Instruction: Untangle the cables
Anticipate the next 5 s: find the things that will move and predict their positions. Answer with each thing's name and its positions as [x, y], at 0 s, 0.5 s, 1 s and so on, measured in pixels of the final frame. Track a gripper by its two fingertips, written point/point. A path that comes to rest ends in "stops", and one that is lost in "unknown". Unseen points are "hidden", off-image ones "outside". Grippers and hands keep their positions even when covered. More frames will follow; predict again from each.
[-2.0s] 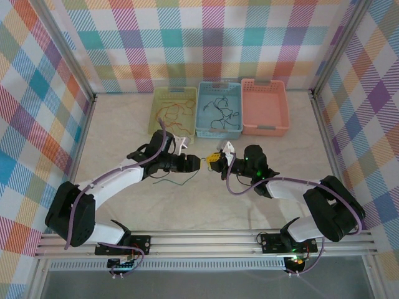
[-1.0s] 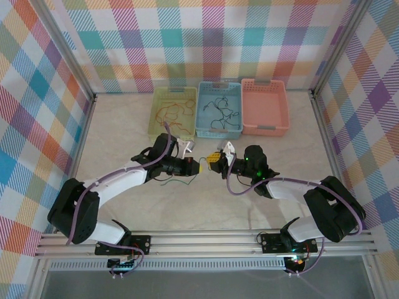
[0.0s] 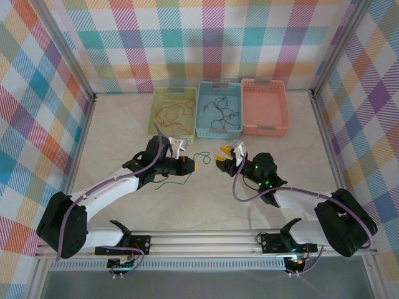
green cable: [190, 169] [189, 171] [189, 173] [189, 175] [191, 174] [189, 173] [201, 163] [203, 149] [195, 145] [190, 145] [188, 144]
robot's left gripper: [197, 166]/[197, 166] [197, 167]/[197, 167] [197, 165]/[198, 165] [199, 171]/[199, 171] [201, 174]/[201, 174] [193, 173]/[193, 173] [188, 172]/[188, 172] [188, 163]/[189, 164] [178, 162]/[183, 163] [177, 162]/[181, 164] [176, 164]/[181, 166]
robot's right gripper: [215, 155]/[221, 148] [212, 158]/[217, 151] [213, 160]/[219, 151] [212, 162]/[217, 152] [211, 160]/[212, 160] [226, 143]/[227, 143] [237, 143]/[241, 144] [237, 141]/[242, 142] [207, 146]/[216, 142] [209, 149]/[218, 143] [215, 146]/[216, 145]

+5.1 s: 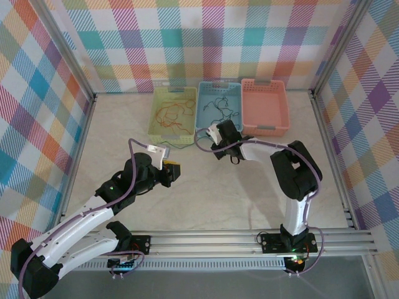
green cable: [188, 144] [191, 141] [191, 142] [190, 146] [190, 147] [190, 148] [189, 154] [190, 154] [234, 125] [261, 104] [265, 101]
robot's left gripper: [176, 164]/[181, 166] [172, 156]/[186, 161] [174, 150]/[189, 158] [178, 147]/[193, 155] [178, 148]/[194, 159] [187, 147]/[193, 151] [193, 145]/[193, 145] [189, 140]/[199, 140] [143, 131]/[165, 131] [133, 146]/[157, 145] [136, 148]/[160, 149]
robot's right gripper: [215, 146]/[216, 146] [214, 145]/[214, 145] [213, 147]/[213, 147] [212, 153]/[212, 153] [212, 154]/[212, 153] [212, 154]/[212, 154] [208, 161]/[208, 161] [199, 164]/[199, 163] [237, 132]/[237, 132] [267, 105]/[268, 105] [272, 102]/[272, 102]

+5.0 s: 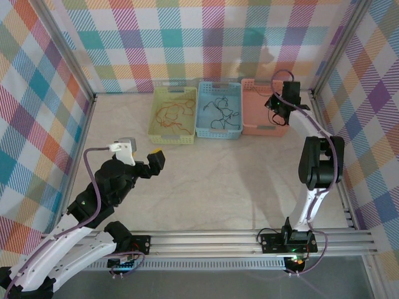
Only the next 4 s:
green cable: [265, 101] [257, 101] [257, 108] [264, 109] stops
robot's left gripper: [136, 148]/[160, 149] [139, 149]/[163, 150] [141, 149]/[165, 151] [138, 149]/[162, 151] [131, 152]/[156, 153] [120, 153]/[143, 150] [123, 152]/[145, 149] [128, 148]/[149, 147] [129, 148]/[150, 147]
robot's right gripper: [272, 102]/[273, 102] [262, 99]/[263, 99] [260, 99]/[266, 106] [270, 94]/[279, 101] [276, 130]/[294, 135] [273, 149]/[295, 152] [267, 149]/[288, 150] [266, 140]/[287, 141] [266, 142]/[287, 143]

